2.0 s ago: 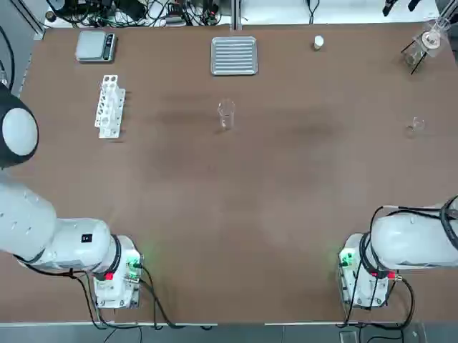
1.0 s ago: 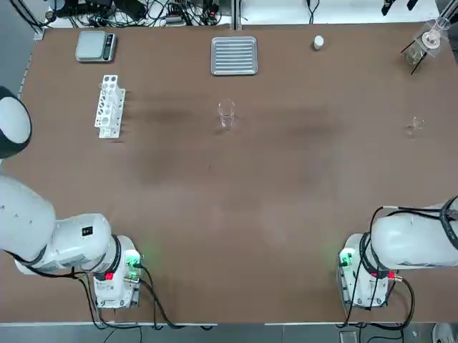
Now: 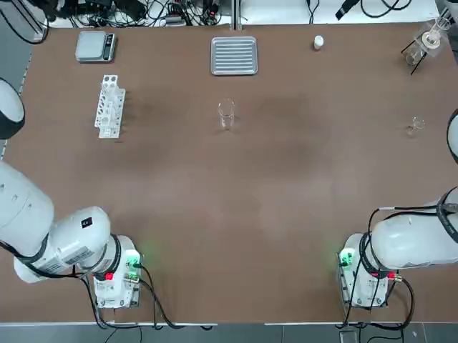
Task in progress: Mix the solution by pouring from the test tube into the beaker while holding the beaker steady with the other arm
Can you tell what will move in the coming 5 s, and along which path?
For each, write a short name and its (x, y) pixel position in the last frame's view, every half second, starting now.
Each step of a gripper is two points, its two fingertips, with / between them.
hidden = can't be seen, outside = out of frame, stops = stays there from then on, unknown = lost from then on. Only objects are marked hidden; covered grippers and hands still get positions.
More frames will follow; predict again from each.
left black gripper: outside (75, 9)/(72, 24) (71, 27)/(67, 42) (73, 44)/(70, 60) (86, 60)/(82, 76) (98, 76)/(95, 93) (105, 85)/(102, 101) (107, 88)/(105, 103) (110, 91)/(107, 103) (110, 92)/(108, 101) (111, 92)/(109, 98)
right black gripper: (338, 19)/(348, 6) (312, 32)/(319, 15) (287, 64)/(292, 45) (269, 87)/(273, 68) (263, 99)/(265, 79) (257, 110)/(258, 91) (251, 115)/(253, 95) (247, 114)/(249, 94) (242, 117)/(245, 97) (239, 120)/(242, 101) (237, 120)/(240, 101)

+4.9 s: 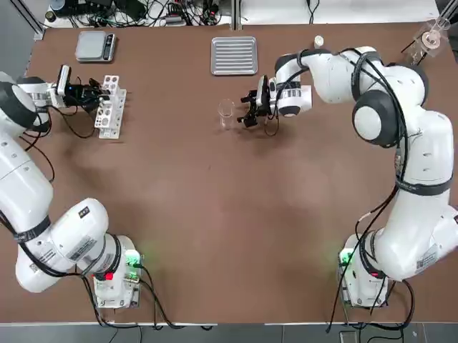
clear glass test tube: (107, 91) (106, 91) (106, 91) (105, 91) (104, 90) (104, 89) (104, 89) (102, 88) (102, 87) (101, 86) (100, 83)
left black gripper: (111, 92)/(110, 99) (110, 91)/(109, 97) (109, 89)/(108, 95) (107, 85)/(105, 91) (106, 83)/(104, 89) (106, 81)/(104, 87) (105, 81)/(104, 86) (102, 81)/(101, 87) (102, 81)/(101, 86) (102, 79)/(100, 85) (99, 74)/(97, 80)
right black gripper: (237, 119)/(240, 100) (235, 123)/(239, 104) (234, 127)/(237, 108) (230, 131)/(234, 112) (229, 133)/(233, 114) (228, 133)/(232, 114) (227, 131)/(232, 112) stops

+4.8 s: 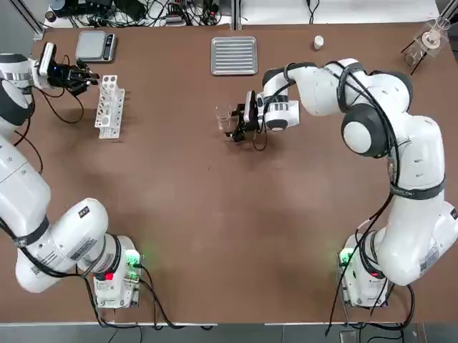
clear glass test tube: (100, 85) (99, 81) (97, 77) (106, 72) (116, 69) (125, 68) (138, 69) (158, 72) (174, 77) (186, 83) (193, 90)
left black gripper: (99, 76)/(98, 82) (98, 70)/(96, 76) (96, 64)/(94, 70) (105, 59)/(104, 65) (117, 56)/(115, 62) (127, 55)/(125, 61) (141, 55)/(139, 61) (163, 57)/(161, 63) (181, 62)/(179, 68) (195, 70)/(193, 76) (203, 79)/(200, 85)

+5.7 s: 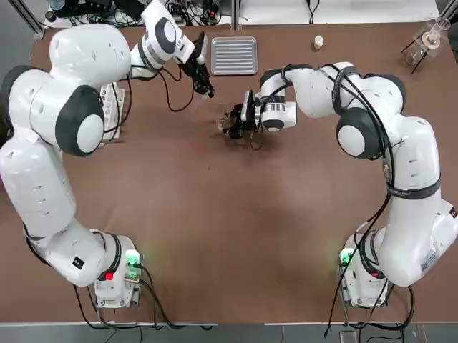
left black gripper: (213, 91)/(211, 97) (213, 95)/(211, 101) (212, 99)/(211, 104) (212, 101)/(210, 106) stops

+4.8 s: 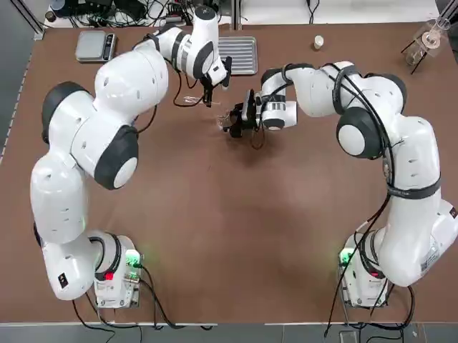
clear glass test tube: (203, 101) (203, 101) (203, 100) (204, 99) (204, 97) (205, 96) (205, 94) (205, 91) (194, 78) (181, 63) (165, 52)
left black gripper: (210, 102)/(208, 107) (209, 102)/(208, 106) (208, 102)/(207, 106) (209, 101)/(208, 105) (209, 99)/(208, 104) (209, 98)/(208, 102) (210, 96)/(208, 101) (210, 91)/(209, 96) (201, 75)/(200, 81) (190, 57)/(189, 62) (176, 42)/(175, 48)
right black gripper: (223, 129)/(226, 117) (223, 129)/(226, 117) (223, 129)/(226, 117) (223, 129)/(226, 116) (223, 128)/(226, 116) (223, 127)/(226, 115) (223, 126)/(226, 114) (223, 126)/(226, 114) (224, 127)/(227, 113) (225, 128)/(229, 111) (226, 127)/(231, 107)

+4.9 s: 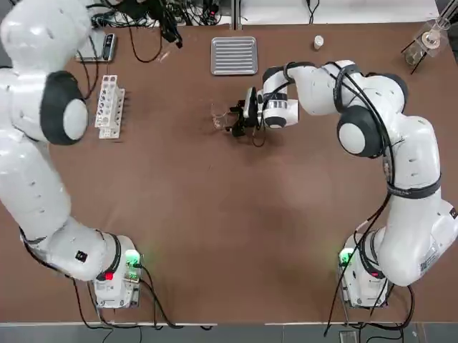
clear glass test tube: (170, 51) (147, 53) (125, 55) (103, 63) (89, 72) (89, 77) (94, 82) (97, 83) (98, 84) (100, 86) (102, 89)
left black gripper: (181, 42)/(180, 48) (156, 42)/(154, 49) (132, 43)/(129, 50) (109, 53)/(107, 59) (93, 64)/(91, 71) (91, 69)/(89, 76) (96, 74)/(93, 81) (98, 76)/(96, 83) (99, 76)/(97, 82) (100, 78)/(98, 85) (102, 81)/(100, 88)
right black gripper: (225, 129)/(230, 109) (230, 119)/(235, 100) (235, 110)/(241, 90) (240, 100)/(246, 79) (247, 88)/(253, 66) (249, 71)/(256, 51) (250, 53)/(259, 37) (254, 39)/(264, 26) (258, 33)/(270, 23) (263, 27)/(280, 26) (284, 20)/(302, 23)

